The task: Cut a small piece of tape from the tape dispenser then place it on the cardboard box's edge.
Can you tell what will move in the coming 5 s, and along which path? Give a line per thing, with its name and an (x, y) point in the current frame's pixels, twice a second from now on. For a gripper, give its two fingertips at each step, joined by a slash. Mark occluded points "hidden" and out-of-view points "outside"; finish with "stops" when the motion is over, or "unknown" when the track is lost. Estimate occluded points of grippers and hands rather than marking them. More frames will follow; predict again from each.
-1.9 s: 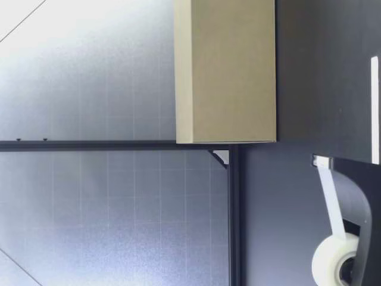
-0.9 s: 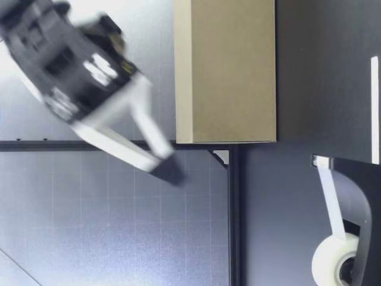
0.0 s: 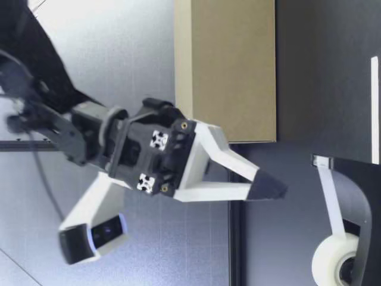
small piece of translucent tape: (327, 182) (327, 182) (327, 182) (327, 182) (325, 182) (316, 184) (307, 169) (312, 139) (336, 128) (304, 126) (190, 141)
robot's right gripper: (262, 189)/(262, 189) (272, 198)/(282, 190) (292, 199)/(307, 191) (293, 195)/(310, 186) (299, 193)/(316, 184) (308, 188)/(309, 188) (277, 185)/(278, 185) (288, 144)/(289, 144) (311, 144)/(311, 143) (281, 135)/(282, 135) (171, 145)/(171, 145)

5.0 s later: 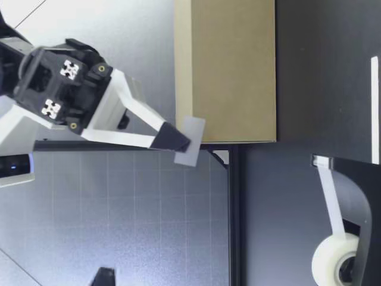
small piece of translucent tape: (190, 141) (157, 157) (124, 172) (111, 178) (111, 178) (120, 173) (145, 158) (170, 144) (183, 138) (186, 139) (190, 140)
robot's left gripper: outside (105, 234)/(97, 244) (105, 214)/(96, 221) (102, 210)/(98, 213) (102, 211)/(101, 211) (103, 205)/(103, 205) (135, 173)/(135, 173) (169, 156)/(169, 156) (183, 159)/(183, 159) (187, 160)/(187, 160) (188, 160)/(187, 160)
robot's right gripper: (171, 145)/(171, 145) (102, 170)/(102, 170) (93, 178)/(93, 177) (92, 178)/(92, 178) (91, 179)/(92, 179) (106, 165)/(119, 161) (112, 109)/(117, 100) (133, 113)/(133, 111) (157, 128)/(156, 127) (182, 131)/(182, 131) (184, 138)/(183, 137)

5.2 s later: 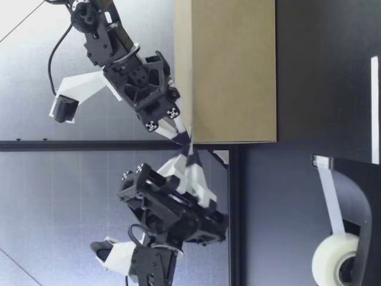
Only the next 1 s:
robot's left gripper: (193, 164)/(182, 157) (168, 168)/(149, 155) (92, 180)/(82, 175)
robot's right gripper: (184, 138)/(184, 137) (135, 137)/(135, 136) (54, 112)/(54, 112)

